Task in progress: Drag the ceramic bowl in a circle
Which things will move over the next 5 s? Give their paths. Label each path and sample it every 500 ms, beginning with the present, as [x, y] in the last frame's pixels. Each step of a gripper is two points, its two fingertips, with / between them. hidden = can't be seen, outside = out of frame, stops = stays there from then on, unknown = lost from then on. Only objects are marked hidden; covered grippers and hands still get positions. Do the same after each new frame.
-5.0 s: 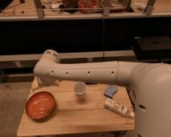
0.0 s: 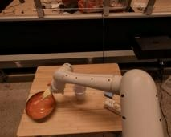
orange ceramic bowl: [41, 106] [41, 106] [41, 106] [41, 106] [41, 106] [42, 106] [44, 105] [46, 104] [48, 104] [50, 103] [53, 102]
clear plastic cup: [80, 91] [80, 91] [80, 91] [80, 91] [80, 91] [80, 91] [81, 91] [82, 91] [83, 91] [84, 92] [84, 92]
robot's right gripper: [59, 94]/[42, 99] [59, 94]/[42, 99] [59, 94]/[42, 99] [59, 94]/[42, 100] [59, 94]/[42, 100] [55, 96]/[46, 100] [52, 99]/[51, 99] [54, 99]/[52, 100] [59, 93]/[58, 93] [63, 94]/[62, 94] [65, 96]/[64, 96]

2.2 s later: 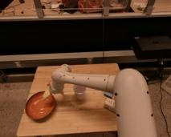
orange ceramic bowl: [41, 106] [43, 105] [45, 105] [47, 104] [49, 103] [51, 103] [53, 102] [54, 101] [55, 101] [56, 100] [56, 101]
clear plastic cup: [80, 91] [81, 91] [82, 91] [82, 91] [83, 91] [84, 92] [85, 92] [86, 92] [87, 92] [88, 93] [88, 93]
robot's right gripper: [58, 95]/[43, 100] [54, 97]/[48, 99] [52, 99]/[51, 99] [57, 97]/[56, 97] [60, 93]/[59, 93] [64, 94]/[63, 94] [67, 97]/[66, 97] [68, 92]/[67, 92] [68, 96]/[67, 96] stops

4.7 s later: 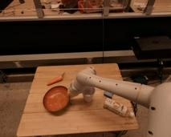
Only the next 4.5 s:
orange ceramic bowl: [56, 99] [56, 102] [54, 106] [48, 111] [42, 111] [39, 105] [42, 101] [51, 100] [57, 104] [54, 111]
robot's right gripper: [69, 96]/[68, 95] [70, 98]/[69, 98] [68, 101]/[67, 101] [60, 103]/[59, 103] [53, 102]/[51, 103] [50, 96]/[49, 96] [53, 95]/[52, 95] [65, 95]/[64, 95] [69, 99]/[68, 99] [65, 104]/[63, 105]

